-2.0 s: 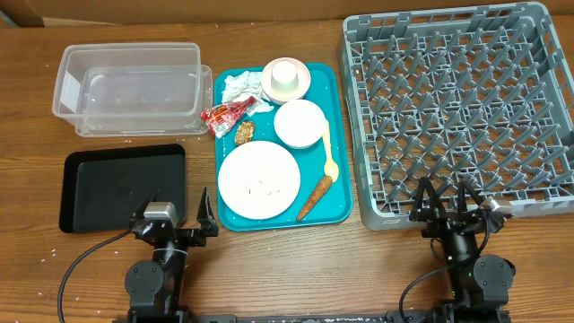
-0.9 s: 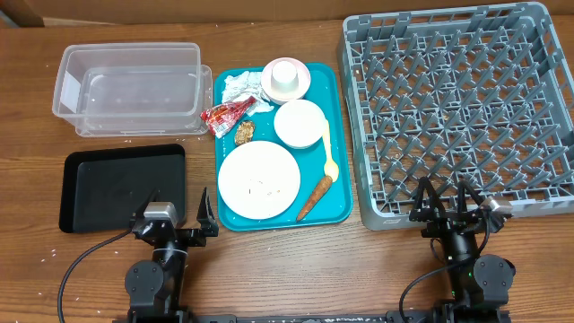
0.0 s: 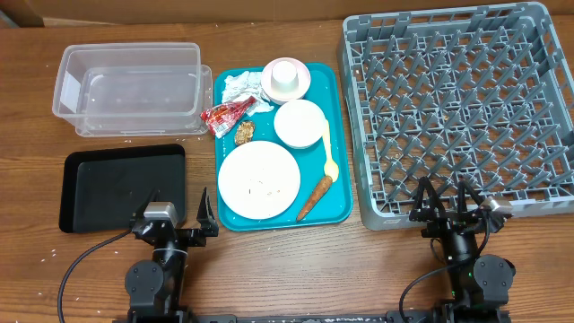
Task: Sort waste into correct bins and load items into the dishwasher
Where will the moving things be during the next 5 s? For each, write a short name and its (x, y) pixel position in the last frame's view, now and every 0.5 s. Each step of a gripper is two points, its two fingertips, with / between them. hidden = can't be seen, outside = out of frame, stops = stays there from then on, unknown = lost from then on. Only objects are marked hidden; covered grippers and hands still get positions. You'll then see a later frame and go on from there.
robot's left gripper: (159, 190)/(205, 189) (159, 190)/(205, 189) (159, 190)/(205, 189) (176, 180)/(213, 185) (176, 160)/(221, 172) (242, 114)/(272, 121) (300, 136)/(346, 155) (288, 155)/(331, 168) (282, 170)/(317, 169) (287, 167)/(313, 165) (291, 170)/(310, 169)

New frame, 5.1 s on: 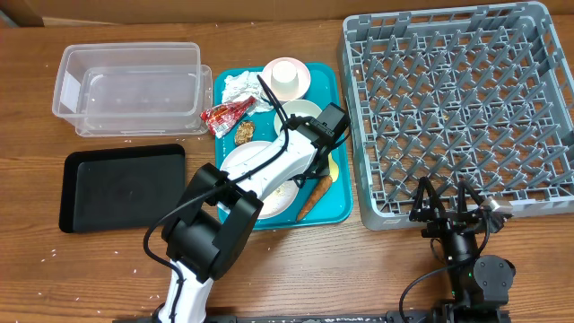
large white plate: (260, 179) (261, 176) (259, 174) (264, 169) (249, 157) (227, 146) (197, 147) (178, 149) (174, 150) (175, 148) (169, 155)
white rice: (258, 179) (259, 175) (258, 173) (263, 168) (248, 157) (226, 146) (197, 147) (179, 149) (174, 151) (175, 151) (169, 159)
robot's left gripper: (293, 170)/(308, 169) (299, 168)/(299, 168) (296, 172)/(296, 172) (303, 169)/(303, 169) (299, 157)/(299, 157) (263, 140)/(263, 140) (233, 131)/(233, 131) (215, 129)/(215, 129) (208, 123)/(209, 123) (210, 121)/(210, 121) (199, 127)/(199, 127)

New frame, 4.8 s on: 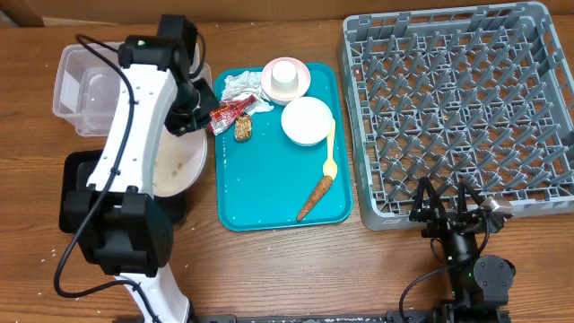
large white plate: (169, 155) (170, 155) (167, 160) (168, 162) (169, 168) (168, 167) (164, 166) (150, 167) (152, 168) (149, 161) (141, 155)
white rice: (169, 158) (169, 160) (164, 166) (164, 173) (161, 182) (158, 184) (153, 186) (141, 189) stops
robot's left gripper: (202, 126)/(203, 126) (201, 127)/(202, 127) (196, 130)/(196, 130) (193, 129)/(194, 129) (192, 137)/(192, 137) (185, 132)/(185, 132) (180, 131)/(180, 131) (157, 131)/(158, 131) (155, 135)/(155, 135) (141, 130)/(141, 130) (131, 124)/(131, 124)

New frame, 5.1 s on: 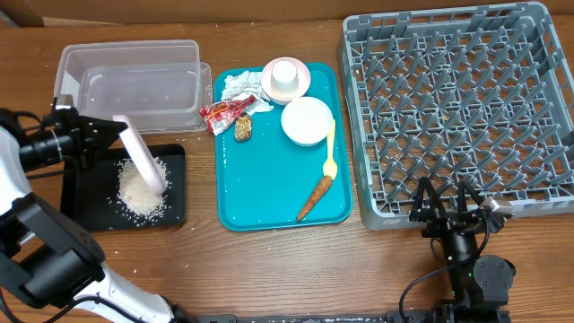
large white plate: (139, 154) (137, 154) (138, 157) (150, 151) (166, 140) (234, 144) (263, 158) (263, 173) (262, 177) stops
robot's left gripper: (126, 126)/(126, 126) (120, 127)/(120, 126) (123, 130)/(123, 130) (130, 130)/(130, 130) (176, 118)/(176, 118) (293, 132)/(293, 132) (309, 163)/(309, 163) (302, 177)/(302, 177) (301, 181)/(302, 181) (299, 177)/(305, 178) (289, 166)/(299, 168)

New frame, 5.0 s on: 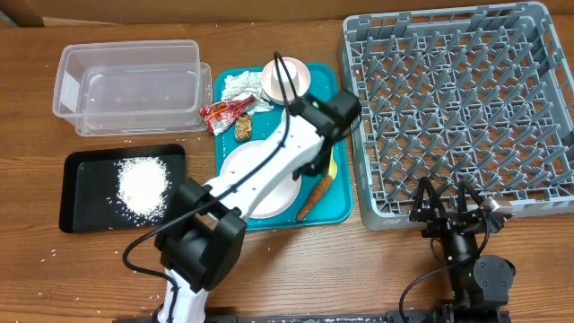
robot's left gripper: (289, 166)/(299, 168) (239, 134)/(280, 130) (249, 109)/(284, 108) (244, 118)/(277, 116) (230, 118)/(262, 113) (231, 123)/(262, 117) (232, 131)/(262, 126) (234, 134)/(260, 130) (241, 132)/(254, 130) (239, 134)/(250, 132) (245, 123)/(255, 121)

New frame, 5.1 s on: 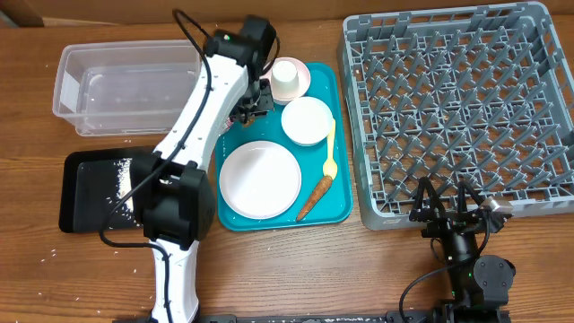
brown food chunk: (246, 118) (225, 113) (178, 113) (132, 127) (128, 160) (133, 188) (134, 194) stops
robot's left gripper: (244, 119)/(255, 117) (224, 114)/(238, 111) (175, 116)/(189, 111) (127, 127)/(141, 119) (116, 173)/(128, 163) (128, 195)/(145, 181) (152, 145)/(175, 129) (320, 163)/(350, 179) (314, 178)/(336, 194) (306, 187)/(325, 201) (308, 188)/(324, 200)

